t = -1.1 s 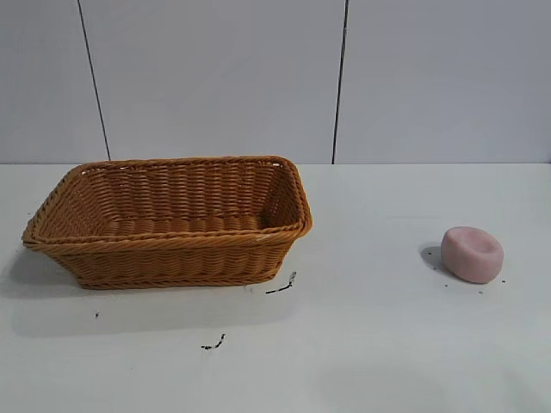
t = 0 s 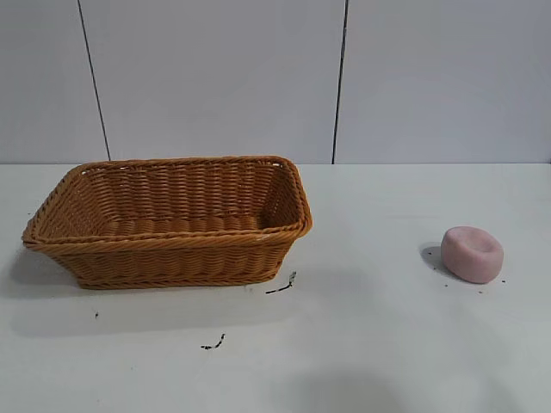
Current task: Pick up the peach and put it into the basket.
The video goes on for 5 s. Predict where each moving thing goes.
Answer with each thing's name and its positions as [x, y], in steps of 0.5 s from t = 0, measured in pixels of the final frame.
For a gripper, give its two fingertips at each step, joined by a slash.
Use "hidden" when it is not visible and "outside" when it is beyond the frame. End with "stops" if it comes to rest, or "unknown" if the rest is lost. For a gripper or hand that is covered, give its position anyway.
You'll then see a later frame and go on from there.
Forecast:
pink peach: [472, 255] [472, 255] [472, 255] [472, 255] [472, 240] [473, 180] [474, 119] [390, 137] [289, 171] [228, 197] [218, 216]
black robot gripper: outside outside [448, 181]/[536, 181] [436, 226]/[520, 225] [431, 245]/[506, 243] [445, 186]/[497, 181] [460, 126]/[488, 119] [379, 144]/[401, 137] [280, 177]/[298, 169] [215, 177]/[247, 168] [191, 133]/[260, 124]

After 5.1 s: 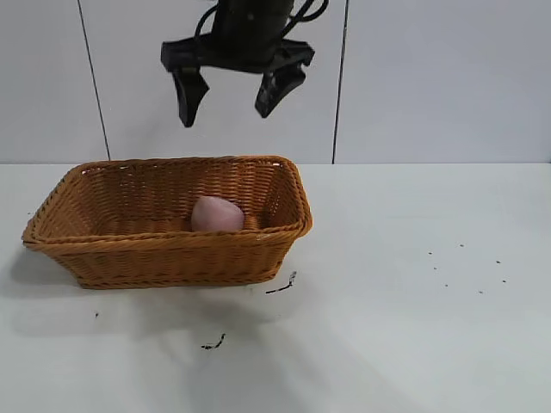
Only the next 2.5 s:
black robot gripper: [188, 127]/[263, 117] [286, 108]/[360, 105] [384, 90]/[458, 93] [467, 77]/[519, 83] [543, 77]/[549, 83] outside

